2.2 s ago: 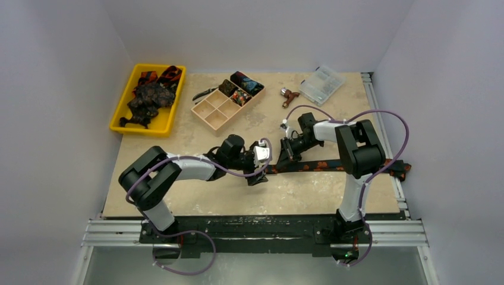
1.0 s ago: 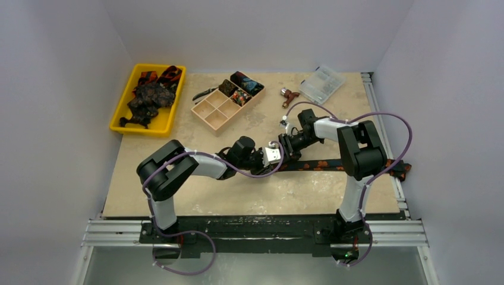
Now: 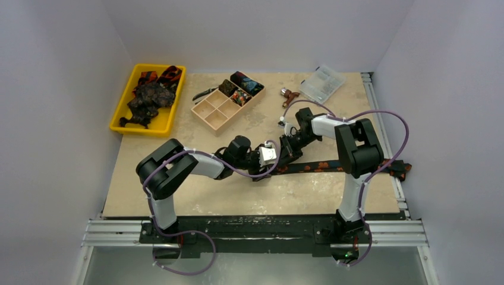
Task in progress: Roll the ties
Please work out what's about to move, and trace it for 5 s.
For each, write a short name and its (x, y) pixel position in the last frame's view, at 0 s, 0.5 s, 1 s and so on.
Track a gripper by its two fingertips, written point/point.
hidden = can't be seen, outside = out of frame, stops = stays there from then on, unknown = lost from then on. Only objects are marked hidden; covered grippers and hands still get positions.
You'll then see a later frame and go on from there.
robot's left gripper: (268, 164)/(271, 176) (271, 164)/(272, 172) (268, 165)/(268, 169) (258, 163)/(261, 173) (265, 163)/(266, 170) (273, 163)/(274, 169) stops

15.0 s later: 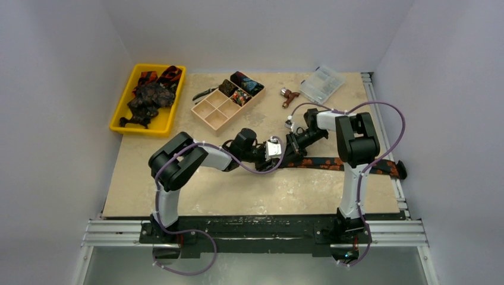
robot's right gripper: (282, 164)/(282, 164) (283, 165)/(283, 165) (283, 165)/(283, 165) (284, 165)/(284, 165) (283, 167)/(283, 167) (284, 167)/(284, 167) (284, 167)/(284, 167) (284, 159)/(286, 160) (280, 155)/(282, 156) (277, 159)/(280, 160) (272, 158)/(274, 159)

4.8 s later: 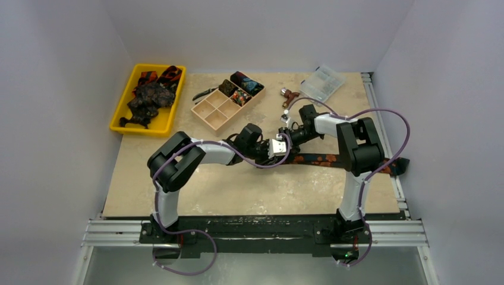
robot's left gripper: (273, 160)/(274, 166) (273, 161)/(273, 166) (271, 159)/(272, 171) (275, 157)/(277, 170) (273, 157)/(275, 171) (274, 155)/(276, 171) (274, 164)/(274, 170) (274, 164)/(274, 169) (273, 162)/(273, 167) (272, 151)/(275, 156) (268, 158)/(269, 163)
robot's right gripper: (272, 158)/(275, 160) (273, 160)/(273, 160) (278, 161)/(278, 161) (283, 161)/(283, 161) (283, 163)/(283, 163) (279, 167)/(279, 167) (278, 168)/(278, 168) (278, 159)/(278, 159) (284, 164)/(284, 164) stops

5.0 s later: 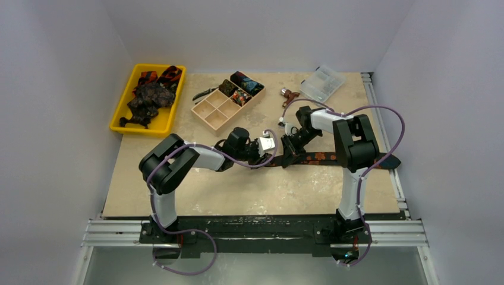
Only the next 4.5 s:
robot's right gripper: (284, 167)/(284, 167) (284, 167)/(284, 167) (283, 167)/(284, 167) (273, 159)/(277, 161) (269, 156)/(272, 158) (274, 160)/(276, 160) (288, 146)/(290, 146) (291, 157)/(292, 156) (286, 152)/(289, 151) (278, 159)/(282, 160)

